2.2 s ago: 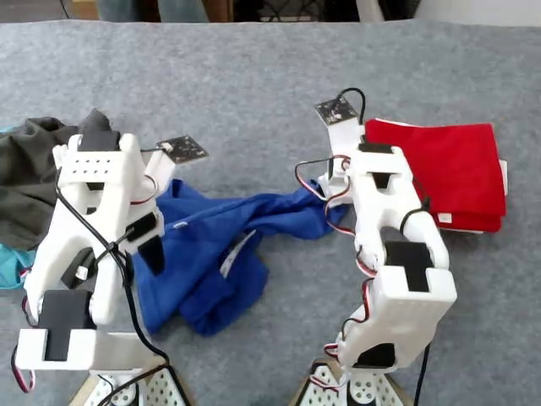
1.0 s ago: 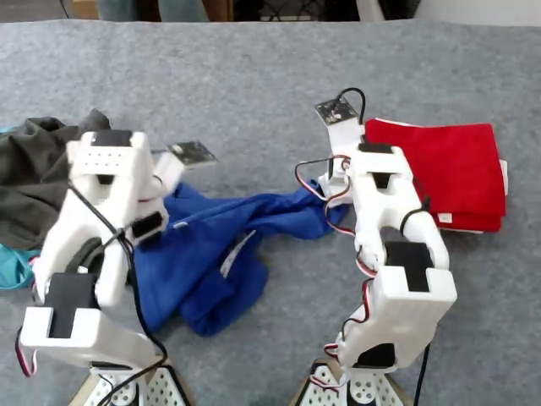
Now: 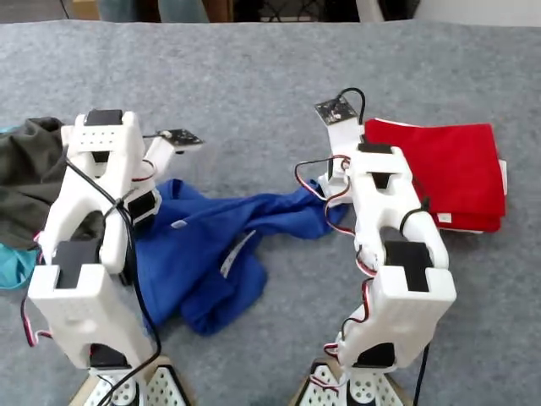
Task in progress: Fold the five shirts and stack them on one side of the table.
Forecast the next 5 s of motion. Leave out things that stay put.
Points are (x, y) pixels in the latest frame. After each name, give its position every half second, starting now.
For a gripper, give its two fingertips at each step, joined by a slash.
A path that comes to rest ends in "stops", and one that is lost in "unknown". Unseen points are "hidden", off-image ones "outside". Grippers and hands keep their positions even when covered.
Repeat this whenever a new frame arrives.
blue printed t-shirt: (214, 248) (214, 248) (214, 248) (213, 248) (213, 248) (212, 247) (211, 247) (221, 208) (232, 159) (246, 194) (247, 218)
left gripper: (140, 247)/(127, 284) (150, 247)/(128, 284) (148, 250)/(128, 284) (147, 254)/(128, 284) (145, 257)/(128, 283) (138, 248)/(126, 265) (131, 239)/(124, 246) (82, 193)/(79, 198) (24, 139)/(22, 142) (0, 165)/(0, 169) (0, 196)/(0, 199)
right gripper: (336, 201)/(344, 200) (336, 201)/(344, 200) (336, 201)/(344, 200) (336, 201)/(344, 200) (336, 201)/(344, 200) (336, 201)/(344, 200) (336, 201)/(344, 200) (366, 143)/(377, 144) (403, 70)/(418, 74) (462, 80)/(481, 84) (481, 81)/(501, 85)

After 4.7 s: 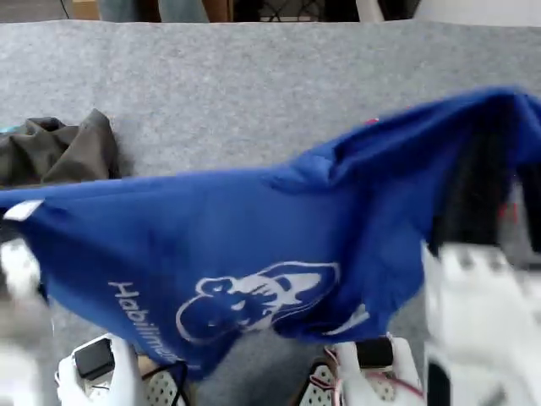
blue printed t-shirt: (254, 237) (241, 202) (224, 173) (169, 225) (234, 198) (252, 224) (193, 171) (205, 145) (223, 155) (225, 160) (229, 167)
left gripper: (0, 203)/(0, 206) (0, 189)/(0, 193) (0, 176)/(0, 181) (0, 178)/(0, 182) (0, 210)/(0, 214) (5, 235)/(2, 240) (17, 144)/(7, 148) (6, 172)/(3, 178) (0, 214)/(0, 221) (0, 218)/(0, 224) (0, 246)/(0, 253)
right gripper: (497, 110)/(517, 113) (467, 57)/(486, 60) (433, 15)/(450, 18) (352, 120)/(363, 120) (436, 52)/(454, 56) (468, 60)/(487, 62) (350, 4)/(363, 4) (395, 2)/(410, 1) (448, 0)/(467, 0) (442, 0)/(462, 0) (433, 0)/(451, 0)

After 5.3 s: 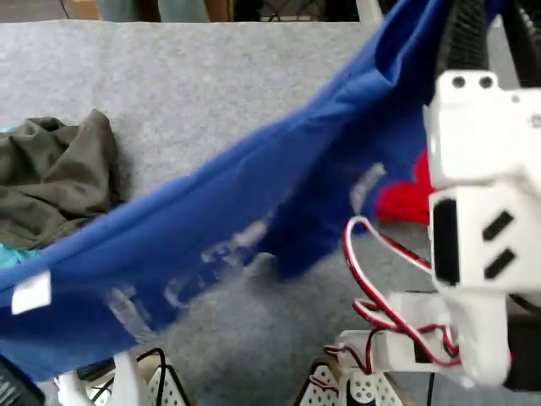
blue printed t-shirt: (249, 203) (219, 165) (189, 127) (170, 96) (250, 187) (253, 229) (222, 213) (219, 208) (216, 204) (205, 149) (206, 135)
left gripper: (0, 313)/(0, 321) (0, 209)/(0, 216) (0, 105)/(0, 110) (0, 45)/(0, 50) (0, 177)/(0, 183) (13, 205)/(6, 209) (24, 180)/(13, 182) (28, 169)/(17, 171) (33, 159)/(21, 160) (39, 89)/(29, 91) (57, 77)/(47, 78)
right gripper: (473, 0)/(494, 0) (425, 0)/(442, 0) (377, 0)/(390, 0) (355, 0)/(367, 0) (461, 37)/(480, 39) (409, 24)/(426, 26) (335, 0)/(350, 0) (323, 0)/(338, 0) (311, 0)/(326, 0) (285, 0)/(296, 0) (296, 0)/(306, 0)

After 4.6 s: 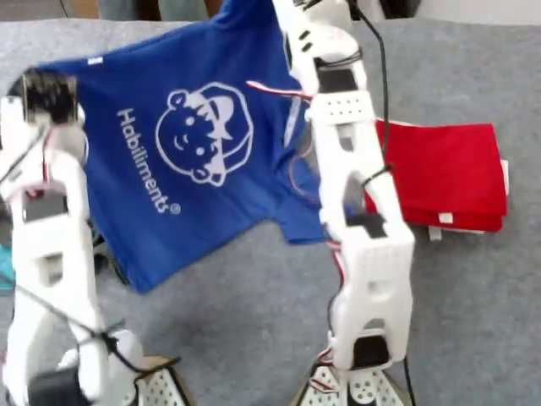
blue printed t-shirt: (203, 135) (207, 135) (228, 182) (203, 216) (221, 247) (222, 258) stops
left gripper: (41, 72)/(30, 74) (61, 78)/(51, 79) (69, 195)/(59, 196) (40, 237)/(30, 239) (78, 248)/(69, 248) (95, 254)/(85, 253) (93, 259)/(84, 258) stops
right gripper: (279, 0)/(289, 0) (300, 0)/(310, 0) (313, 32)/(323, 30) (299, 138)/(311, 134) (298, 241)/(307, 237) (312, 283)/(326, 277) (317, 276)/(338, 265) (309, 262)/(332, 251) (306, 269)/(328, 257) stops

